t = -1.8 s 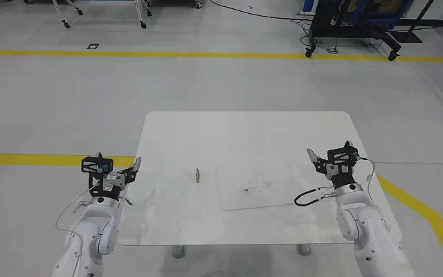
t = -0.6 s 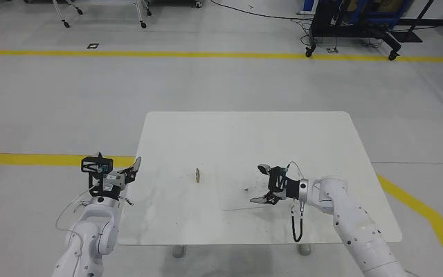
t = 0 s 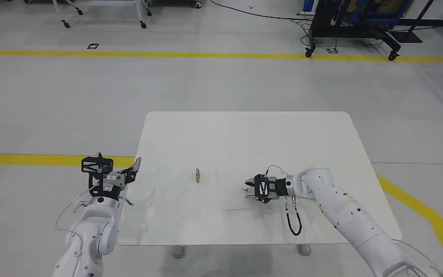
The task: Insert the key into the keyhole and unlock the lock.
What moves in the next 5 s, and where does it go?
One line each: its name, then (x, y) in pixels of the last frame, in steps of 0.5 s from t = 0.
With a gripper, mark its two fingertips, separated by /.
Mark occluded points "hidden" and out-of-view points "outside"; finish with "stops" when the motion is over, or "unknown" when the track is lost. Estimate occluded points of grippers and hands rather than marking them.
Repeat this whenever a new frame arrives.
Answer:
small metal key: (246, 190) (246, 190) (246, 189) (246, 189) (246, 190) (246, 189) (249, 184) (251, 180) (265, 180) (271, 176) (276, 157)
robot's left gripper: (100, 154)/(145, 159) (100, 154)/(145, 159) (100, 154)/(145, 159) (100, 154)/(145, 159) (141, 149)/(180, 169) (195, 158)/(219, 192) (208, 158)/(227, 190) (212, 161)/(228, 192) (217, 150)/(235, 183) (207, 143)/(229, 175) (198, 136)/(210, 168)
robot's right gripper: (246, 200)/(246, 183) (243, 191)/(243, 189) (243, 190)/(243, 190) (244, 191)/(244, 191) (244, 191)/(244, 191) (244, 191)/(244, 191) (244, 191)/(244, 191) (242, 188)/(242, 187) (270, 179)/(270, 179) (270, 182)/(270, 181) (286, 141)/(286, 140)

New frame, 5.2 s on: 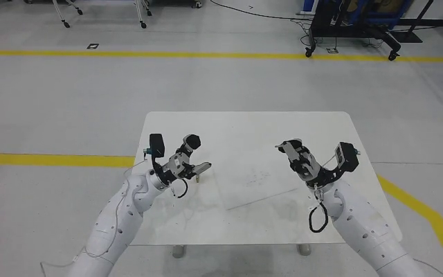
small metal key: (280, 146) (242, 158) (242, 154) (239, 151) (235, 152) (233, 152) (232, 151) (236, 160) (241, 169) (243, 173) (244, 175)
robot's left gripper: (198, 136)/(210, 168) (225, 144)/(229, 172) (227, 145)/(228, 157) (230, 150)/(231, 156) (232, 152)/(232, 155) (231, 153)/(231, 153) (226, 150)/(226, 150) (227, 153)/(227, 153) (236, 168)/(236, 168) (241, 176)/(241, 177) (240, 176)/(240, 176)
robot's right gripper: (284, 143)/(284, 142) (243, 154)/(243, 153) (243, 148)/(243, 148) (240, 145)/(240, 145) (235, 148)/(234, 148) (234, 150)/(234, 149) (244, 154)/(243, 141) (238, 159)/(244, 138) (248, 197)/(256, 161) (244, 196)/(249, 165) (242, 181)/(244, 170)

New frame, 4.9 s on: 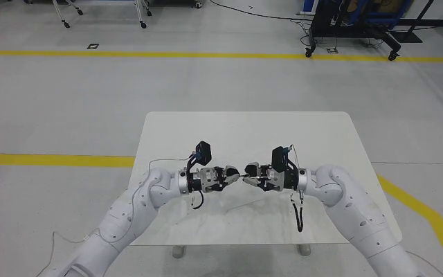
small metal key: (244, 176) (243, 174) (243, 176) (251, 169) stops
robot's left gripper: (241, 176)/(241, 177) (240, 175)/(240, 175) (239, 175)/(239, 176) (226, 154)/(233, 184) (211, 147)/(227, 181) (183, 177)/(210, 203) (193, 170)/(211, 183) (195, 171)/(206, 178) (198, 173)/(198, 174) (197, 171)/(197, 172) (196, 169)/(199, 171)
robot's right gripper: (243, 182)/(245, 170) (242, 180)/(243, 172) (242, 178)/(242, 178) (253, 170)/(254, 169) stops

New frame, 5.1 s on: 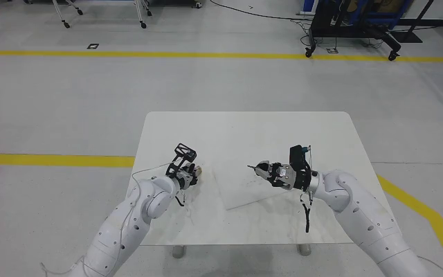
small metal key: (253, 168) (253, 168) (253, 168) (253, 168) (252, 167) (251, 167) (250, 166) (249, 166) (272, 155) (269, 154) (252, 160)
brass padlock: (197, 171) (198, 170) (201, 169) (209, 168) (216, 173) (222, 173) (228, 171) (234, 170) (234, 156) (233, 155) (231, 150)
robot's left gripper: (196, 169)/(200, 171) (199, 168)/(199, 168) (201, 164)/(202, 164) (209, 161)/(210, 162) (220, 166)/(220, 166) (232, 173)/(232, 173) (238, 163)/(238, 162) (241, 165)/(241, 165) (240, 152)/(240, 152) (239, 151)/(239, 150) (236, 146)/(236, 145)
robot's right gripper: (254, 170)/(254, 169) (254, 170)/(254, 169) (254, 170)/(254, 169) (254, 170)/(254, 169) (254, 170)/(254, 169) (252, 163)/(252, 163) (257, 159)/(257, 159) (250, 169)/(250, 169) (270, 156)/(269, 156) (270, 157)/(270, 157) (253, 161)/(253, 161)

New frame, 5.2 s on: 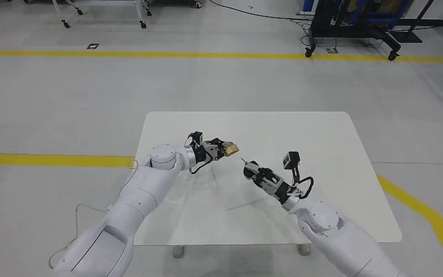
small metal key: (245, 162) (241, 160) (242, 159) (241, 158) (240, 157) (239, 156) (238, 156) (237, 159) (239, 160) (240, 160) (239, 156)
robot's left gripper: (234, 144)/(234, 144) (237, 146)/(237, 146) (238, 148)/(238, 148) (238, 149)/(238, 149) (238, 149)/(238, 149) (236, 146)/(236, 146) (237, 149)/(237, 148) (237, 151)/(237, 151) (239, 154)/(239, 154) (239, 154)/(239, 153) (239, 148)/(239, 148)
robot's right gripper: (245, 163)/(245, 163) (240, 161)/(240, 162) (241, 159)/(241, 160) (240, 159)/(240, 159) (240, 157)/(240, 157) (242, 152)/(240, 163) (249, 148)/(244, 169) (266, 152)/(250, 164) (241, 159)/(240, 159) (241, 157)/(241, 157) (245, 152)/(242, 159)

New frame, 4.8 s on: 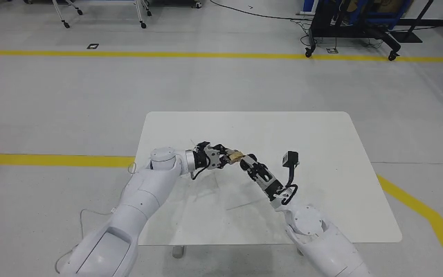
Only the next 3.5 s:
small metal key: (240, 159) (238, 155) (237, 157) (237, 159) (243, 159) (227, 162) (226, 165) (234, 170)
robot's left gripper: (239, 153)/(239, 152) (238, 141)/(238, 141) (239, 142)/(239, 142) (241, 145)/(241, 145) (240, 141)/(239, 141) (237, 141)/(237, 141) (241, 143)/(241, 143) (242, 147)/(243, 147)
robot's right gripper: (243, 155)/(243, 156) (247, 155)/(238, 169) (249, 153)/(235, 169) (237, 162)/(236, 162) (245, 157)/(244, 157) (248, 162)/(248, 162) (290, 144)/(268, 161) (297, 145)/(270, 163)

